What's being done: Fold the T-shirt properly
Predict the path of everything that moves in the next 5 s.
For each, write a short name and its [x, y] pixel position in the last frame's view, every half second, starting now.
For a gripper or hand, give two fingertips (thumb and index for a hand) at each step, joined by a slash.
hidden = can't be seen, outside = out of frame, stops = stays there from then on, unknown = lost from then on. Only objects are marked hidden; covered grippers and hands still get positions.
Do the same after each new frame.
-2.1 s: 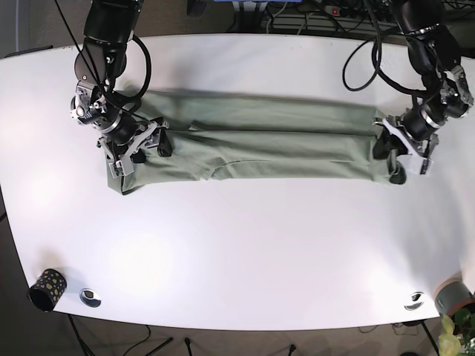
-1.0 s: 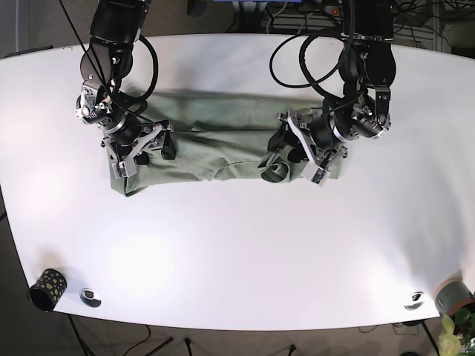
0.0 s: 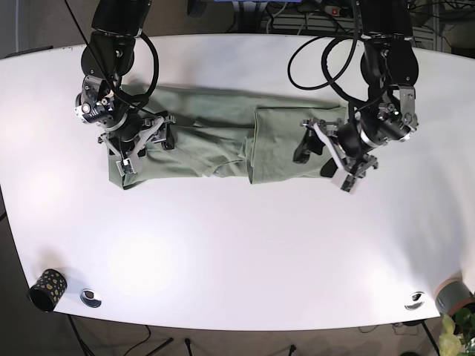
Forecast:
green polo shirt: [225, 136] [223, 136] [223, 136] [224, 136] [224, 136] [213, 140] [189, 147] [179, 149] [180, 146] stops
robot's left gripper: [320, 175]/[297, 162] [338, 157]/[320, 149] [339, 152]/[326, 147] [342, 152]/[328, 147] [332, 150]/[319, 144] [323, 148]/[310, 140] [268, 145]/[256, 136] [228, 137]/[216, 129] [229, 138]/[217, 129] [242, 155]/[230, 145] [273, 155]/[261, 147]
robot's right gripper: [168, 148]/[142, 153] [116, 173]/[96, 170] [115, 154]/[100, 147] [134, 151]/[120, 144] [141, 148]/[137, 146] [120, 159]/[119, 159] [122, 168]/[121, 168] [176, 169]/[174, 170] [203, 156]/[186, 161] [202, 150]/[173, 165] [220, 130]/[191, 150]

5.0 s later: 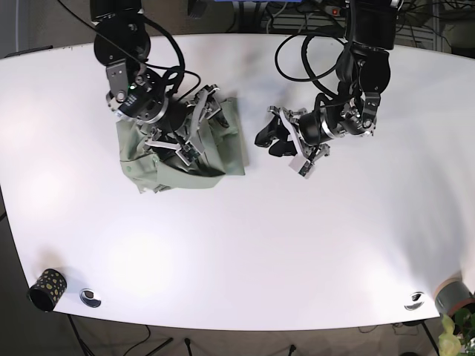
green polo shirt: [180, 144] [178, 145] [178, 148] [185, 149] [185, 149] [185, 148] [187, 147] [189, 147] [213, 155] [220, 158] [223, 159]
robot's left gripper: [273, 155]/[261, 147] [235, 138]/[224, 127] [232, 141]/[221, 131] [232, 143]/[222, 133] [236, 143]/[225, 133] [268, 167]/[256, 154] [212, 160]/[202, 146] [210, 144]/[201, 131] [259, 180]/[250, 168] [261, 198]/[252, 183] [237, 158]/[227, 144]
robot's right gripper: [220, 130]/[191, 150] [203, 140]/[195, 145] [200, 148]/[197, 150] [225, 147]/[222, 150] [232, 146]/[207, 164] [188, 171]/[162, 185] [140, 188]/[128, 191] [145, 184]/[134, 186] [154, 155]/[143, 158] [161, 171]/[149, 176] [189, 161]/[178, 166]

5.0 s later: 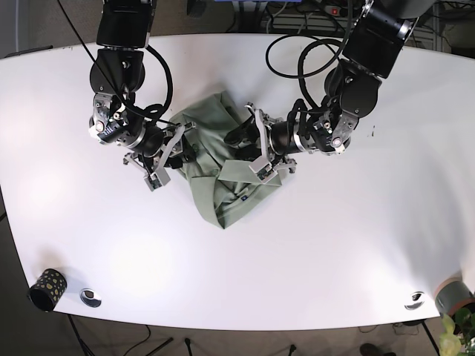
green polo shirt: [223, 159] [215, 166] [212, 165] [210, 164] [220, 165] [224, 165] [225, 162] stops
robot's left gripper: [237, 158]/[227, 144] [269, 173]/[260, 162] [249, 176]/[240, 161] [203, 152]/[193, 139] [237, 144]/[227, 132] [259, 146]/[250, 134] [253, 132]/[244, 119] [256, 127]/[248, 112] [254, 182]/[243, 171] [278, 199]/[267, 190] [268, 211]/[257, 200]
robot's right gripper: [189, 161]/[178, 166] [170, 158]/[159, 162] [167, 167]/[155, 173] [147, 158]/[135, 161] [169, 141]/[158, 145] [195, 142]/[184, 147] [196, 132]/[187, 134] [171, 138]/[160, 142] [195, 137]/[185, 141] [180, 136]/[170, 138] [175, 145]/[164, 149]

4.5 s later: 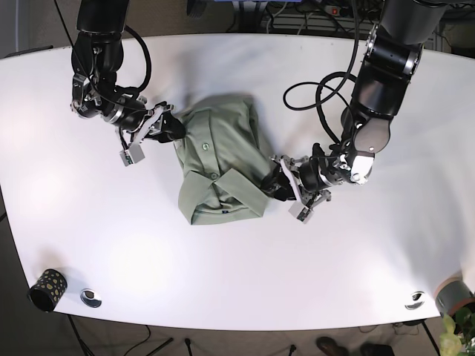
green polo shirt: [223, 160] [223, 160] [223, 160] [229, 161] [236, 162] [258, 161] [347, 153] [435, 144] [471, 132] [472, 126] [472, 126]
robot's left gripper: [278, 199]/[267, 190] [268, 211]/[257, 200] [273, 204]/[247, 191] [265, 198]/[234, 186] [252, 179]/[222, 164] [279, 175]/[250, 160] [399, 171]/[368, 163] outside/[448, 137] outside/[473, 117] outside/[457, 154] [418, 194]/[381, 184]
robot's right gripper: [180, 136]/[170, 138] [175, 145]/[164, 149] [167, 142]/[156, 145] [208, 125]/[197, 130] [183, 135]/[171, 139] [182, 139]/[171, 143] [182, 144]/[170, 148] [182, 153]/[170, 158] [177, 158]/[164, 163] [172, 169]/[160, 174] [164, 194]/[151, 200]

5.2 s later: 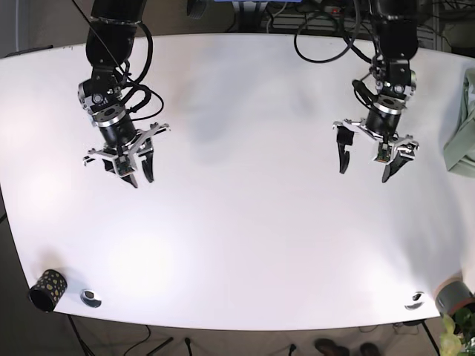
black T-shirt: hidden hidden hidden hidden hidden hidden hidden [399, 295] [312, 267] [264, 214] [244, 209]
hand on the left: outside outside outside outside outside outside outside outside [100, 346]/[110, 328] [108, 212]/[114, 180] [154, 198]/[161, 170]
hand on the right: outside outside outside outside outside outside outside outside outside [145, 325]/[157, 317] [246, 286]/[276, 274]
robot's left gripper: [387, 183]/[349, 173] [366, 111]/[327, 103] [361, 58]/[322, 50] [369, 10]/[330, 5] outside outside outside [336, 2]/[308, 1] [336, 2]/[307, 1] outside [340, 1]/outside
robot's right gripper: [153, 181]/[140, 186] [147, 121]/[134, 125] [148, 70]/[135, 75] [154, 13]/[141, 18] outside outside [184, 1]/[174, 2] [182, 12]/[173, 13] [182, 12]/[173, 13] [182, 4]/[172, 4] outside

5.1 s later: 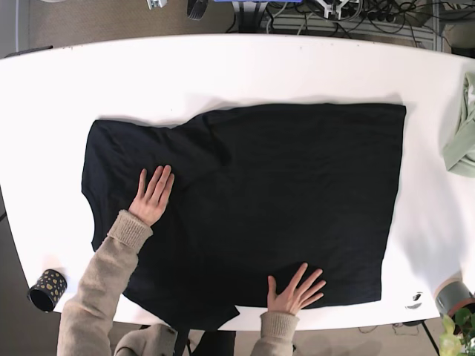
green polo shirt: [472, 126] [472, 126] [472, 126] [472, 126] [472, 126] [472, 126] [472, 126] [472, 129] [472, 142] hidden hidden
black T-shirt: [242, 210] [253, 202] [246, 196] [250, 187] stops
hand on the left: [165, 202]/[173, 174] [115, 117]/[104, 95] [177, 151]/[163, 116] [201, 225]/[183, 188] [195, 287]/[180, 257] outside outside outside outside outside outside
hand on the right: [271, 277]/[306, 263] [284, 272]/[317, 259] [289, 276]/[319, 262] [267, 286]/[295, 271] outside [254, 310]/[270, 298] [346, 240]/[358, 235] [469, 152]/[474, 153] [470, 172]/[474, 163] outside outside
robot's left gripper: outside outside [362, 5]/outside [374, 29]/[334, 24] [399, 63]/[361, 66] [413, 88]/[377, 95] [403, 99]/[367, 101] [403, 97]/[368, 99] [403, 96]/[368, 99] [406, 102]/[369, 106] [420, 89]/[391, 101]
robot's right gripper: outside outside outside [150, 4]/[137, 6] [136, 51]/[122, 52] [122, 72]/[103, 73] [109, 62]/[92, 60] [128, 60]/[112, 59] [144, 66]/[129, 66] [136, 68]/[135, 68] [136, 66]/[135, 66]

